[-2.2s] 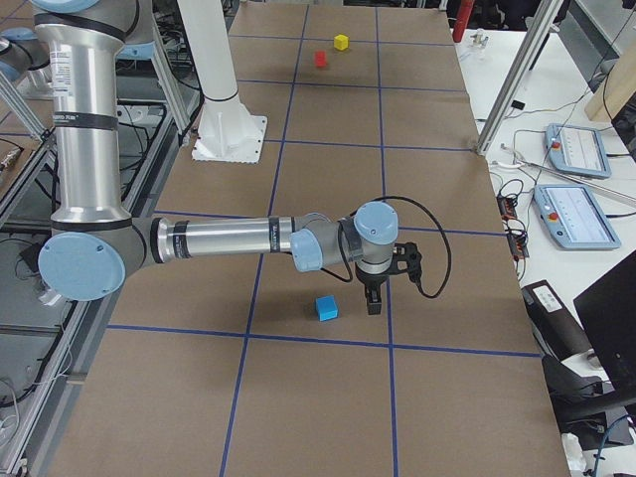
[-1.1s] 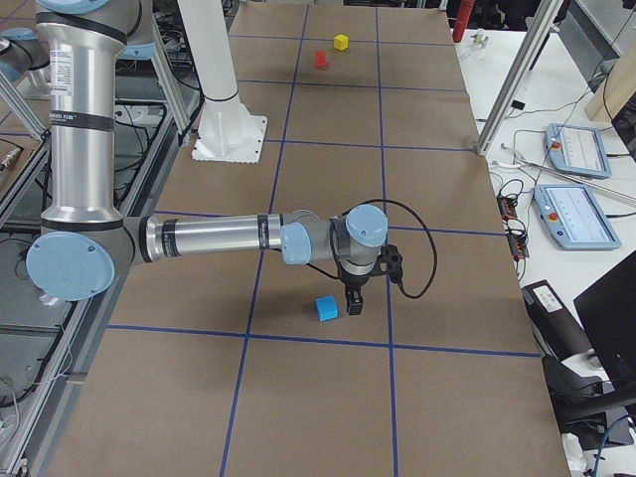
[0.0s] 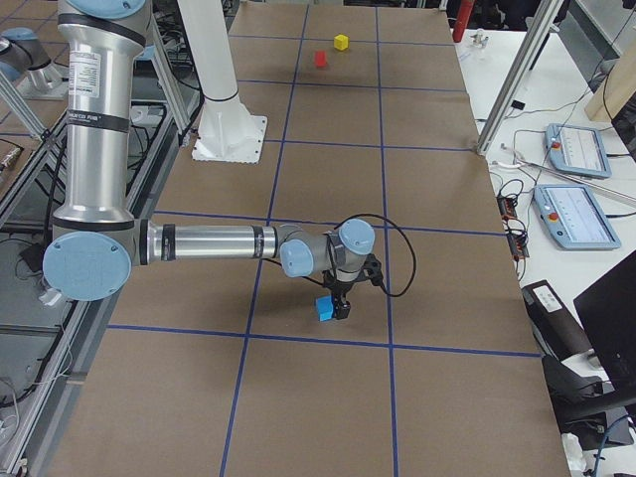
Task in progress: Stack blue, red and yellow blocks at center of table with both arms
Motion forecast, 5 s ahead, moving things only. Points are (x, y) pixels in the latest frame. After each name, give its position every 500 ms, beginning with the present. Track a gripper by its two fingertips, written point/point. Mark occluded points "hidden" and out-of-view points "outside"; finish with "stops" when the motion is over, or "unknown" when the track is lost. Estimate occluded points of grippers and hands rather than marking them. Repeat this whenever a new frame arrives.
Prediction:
blue block: (326, 308) (325, 309) (329, 300) (337, 287) (344, 273) (345, 228) (345, 178) (346, 134) stops
robot's right gripper: (326, 287)/(334, 315) (323, 289)/(332, 316) (322, 290)/(331, 316) (322, 299)/(328, 316) (338, 274)/(343, 289) (357, 194)/(359, 206) (347, 139)/(346, 149) (347, 131)/(345, 140) stops

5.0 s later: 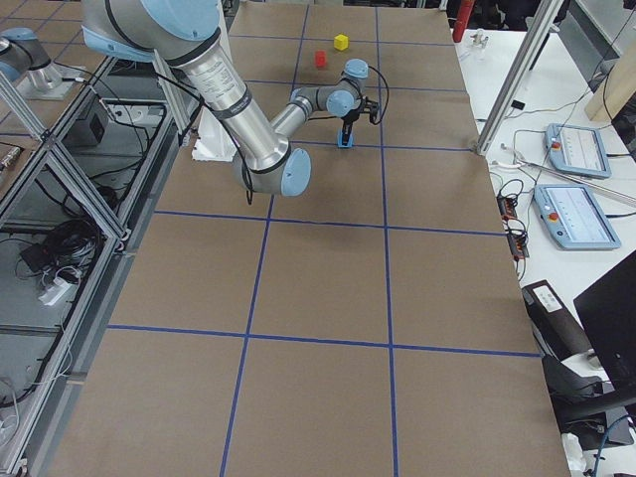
robot's left gripper: outside/(353, 2) outside/(353, 2) outside/(353, 2) outside/(353, 2) outside/(353, 2) (356, 3)/(354, 11) (356, 18)/(354, 27) (349, 34)/(350, 42) (333, 44)/(336, 53) (323, 47)/(325, 56) (320, 50)/(322, 60)
robot's right gripper: (345, 135)/(344, 144) (344, 136)/(343, 144) (343, 136)/(342, 145) (343, 135)/(342, 145) (343, 133)/(342, 144) (346, 126)/(344, 143) (354, 126)/(351, 146) (351, 154)/(348, 176) (347, 168)/(345, 190) (344, 177)/(343, 198) (344, 180)/(343, 201)

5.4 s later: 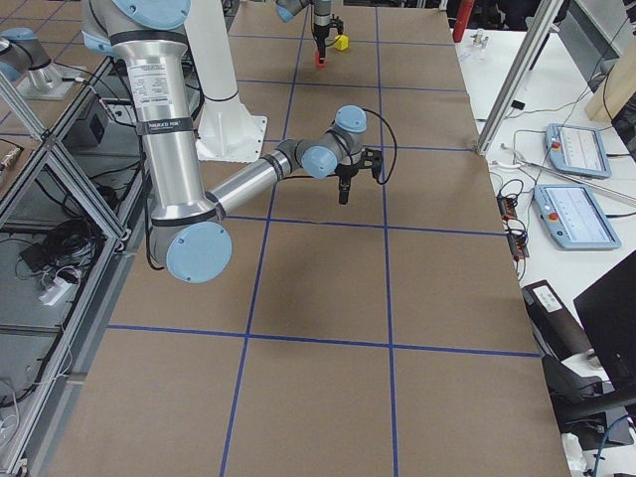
red block: (320, 59) (322, 60) (324, 63) (338, 84) (346, 100) (347, 111) (348, 123) (348, 127) stops
robot's left gripper: (320, 53)/(321, 62) (319, 58)/(320, 64) (326, 65)/(327, 70) (341, 88)/(342, 95) (351, 113)/(351, 121) (350, 123)/(350, 131) (349, 125)/(348, 134) stops
robot's right gripper: (344, 181)/(342, 202) (344, 180)/(343, 202) (349, 188)/(348, 211) (351, 204)/(352, 228) (351, 211)/(353, 235) stops

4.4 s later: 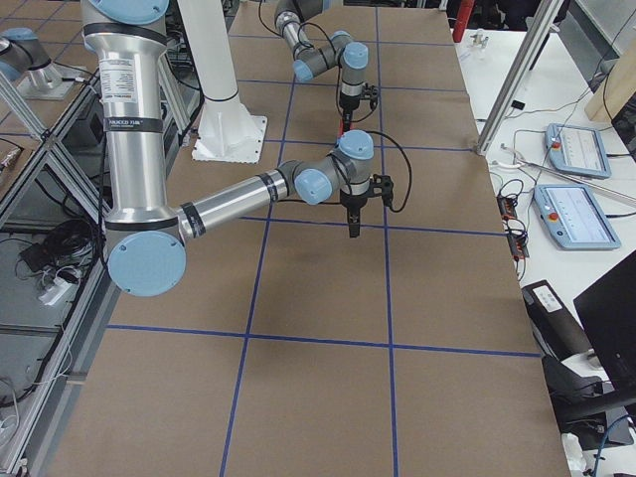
robot's left gripper: (345, 127)/(344, 136) (345, 127)/(344, 135) (345, 127)/(344, 135) (345, 127)/(344, 136) (345, 127)/(344, 136) (346, 127)/(345, 136) (346, 127)/(345, 135) (346, 124)/(345, 135) (344, 115)/(342, 129) (340, 80)/(337, 91) (357, 41)/(350, 52)

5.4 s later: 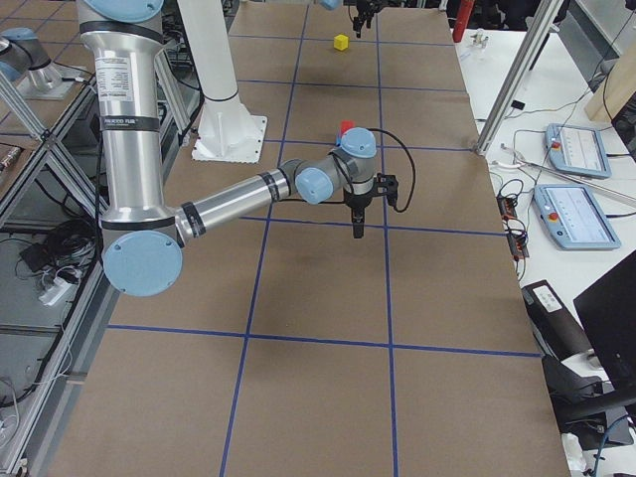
yellow block: (341, 42) (341, 42) (341, 42) (341, 42) (341, 42) (341, 42) (341, 42) (343, 44) (345, 53) (347, 79) (349, 99)
robot's left gripper: (368, 28)/(358, 37) (361, 27)/(350, 34) (353, 27)/(341, 33) (349, 30)/(338, 36) (347, 33)/(336, 39) (345, 37)/(334, 42) (345, 39)/(334, 44) (345, 43)/(339, 46) (347, 51)/(342, 55) (343, 81)/(340, 87) (354, 101)/(351, 109)
robot's right gripper: (356, 212)/(358, 237) (356, 213)/(358, 237) (356, 213)/(358, 237) (357, 211)/(358, 235) (357, 210)/(358, 234) (357, 212)/(358, 236) (357, 212)/(358, 236) (357, 212)/(358, 236) (357, 214)/(358, 238) (357, 221)/(357, 245) (355, 235)/(355, 262)

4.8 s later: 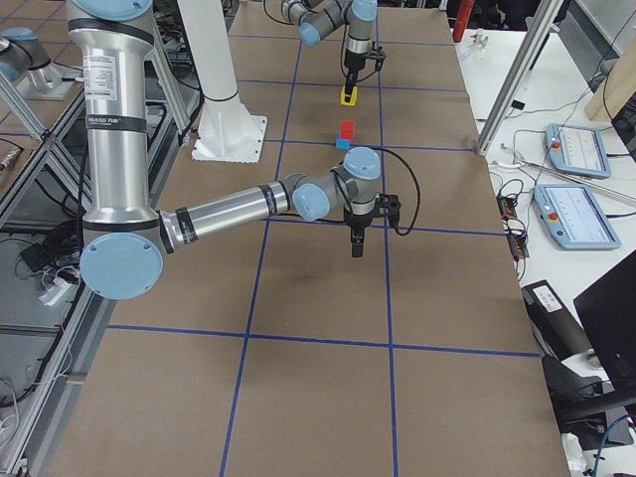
yellow block: (349, 95) (349, 106) (350, 117) stops
robot's left gripper: (349, 94)/(347, 100) (355, 110)/(352, 118) (350, 115)/(348, 123) stops

